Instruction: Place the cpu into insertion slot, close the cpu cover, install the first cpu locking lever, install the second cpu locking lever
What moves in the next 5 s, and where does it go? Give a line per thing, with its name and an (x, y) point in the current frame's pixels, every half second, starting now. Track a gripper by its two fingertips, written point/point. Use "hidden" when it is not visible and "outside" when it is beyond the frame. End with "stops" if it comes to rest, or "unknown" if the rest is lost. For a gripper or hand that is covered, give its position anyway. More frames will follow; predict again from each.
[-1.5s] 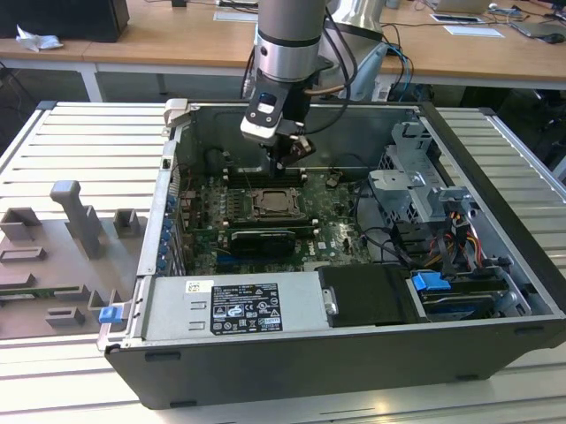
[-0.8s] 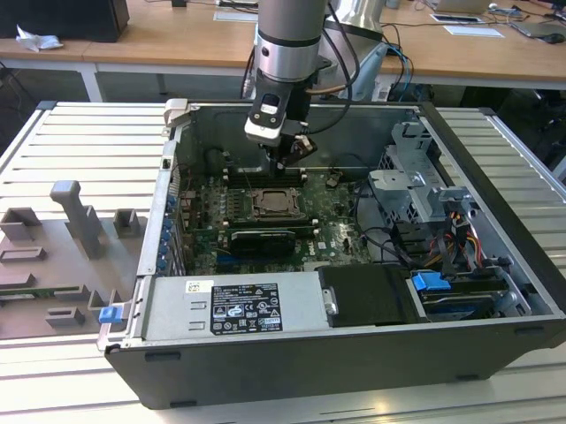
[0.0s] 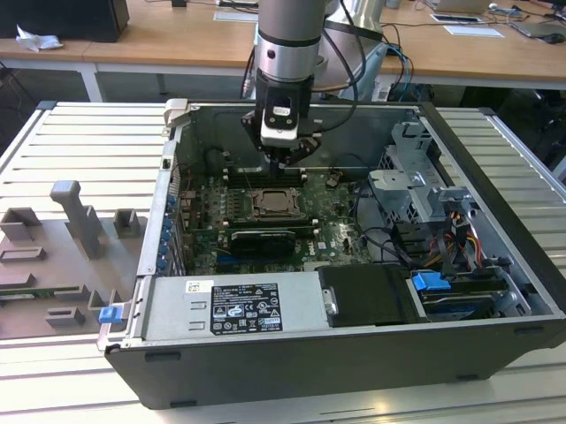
gripper: (276, 178)/(276, 178) (276, 178)/(276, 178) (276, 179)/(276, 178) (276, 179)/(276, 179) (276, 179)/(276, 179) (276, 179)/(276, 179) (276, 179)/(276, 179) (276, 179)/(275, 179) (270, 179)/(270, 179) (261, 179)/(261, 179) (259, 180)/(259, 180)

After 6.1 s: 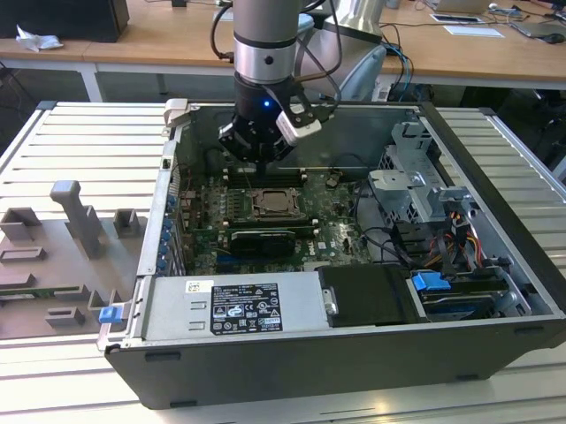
gripper: (261, 181)/(260, 181) (261, 181)/(261, 181) (258, 182)/(257, 182) (258, 182)/(258, 182) (257, 182)/(257, 182) (256, 182)/(255, 182) (254, 182)/(253, 182) (251, 182)/(251, 182) (249, 182)/(249, 182) (246, 182)/(246, 182) (242, 182)/(242, 182)

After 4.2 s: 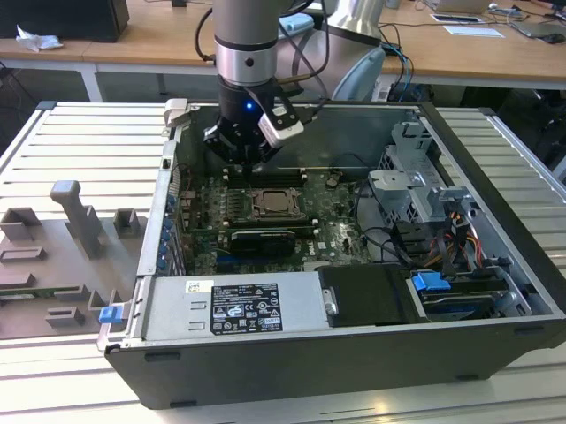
thin metal CPU locking lever: (248, 179) (248, 179) (248, 179) (248, 179) (248, 179) (248, 179) (249, 179) (250, 178) (254, 178) (268, 181) (271, 181)
gripper: (248, 182)/(248, 182) (245, 182)/(244, 182) (239, 181)/(239, 181) (236, 178)/(236, 178) (235, 173)/(235, 173) (235, 170)/(235, 170) (239, 170)/(238, 170) (242, 170)/(241, 170) (247, 170)/(246, 170) (252, 171)/(251, 171) (262, 172)/(262, 172)

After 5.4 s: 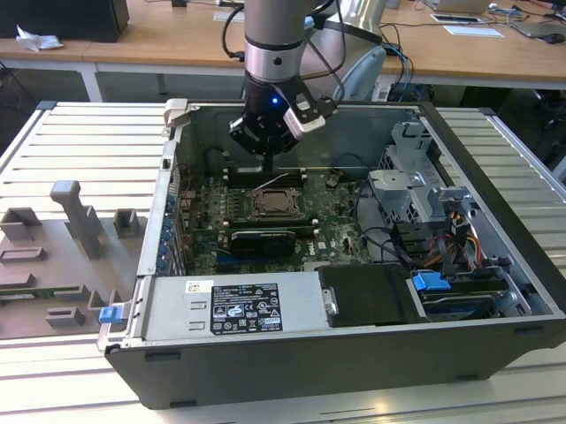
gripper: (268, 171)/(268, 171) (270, 173)/(270, 173) (271, 174)/(271, 174) (273, 175)/(273, 175) (275, 177)/(274, 177) (278, 178)/(277, 178) (280, 180)/(280, 181) (282, 185)/(281, 185) stops

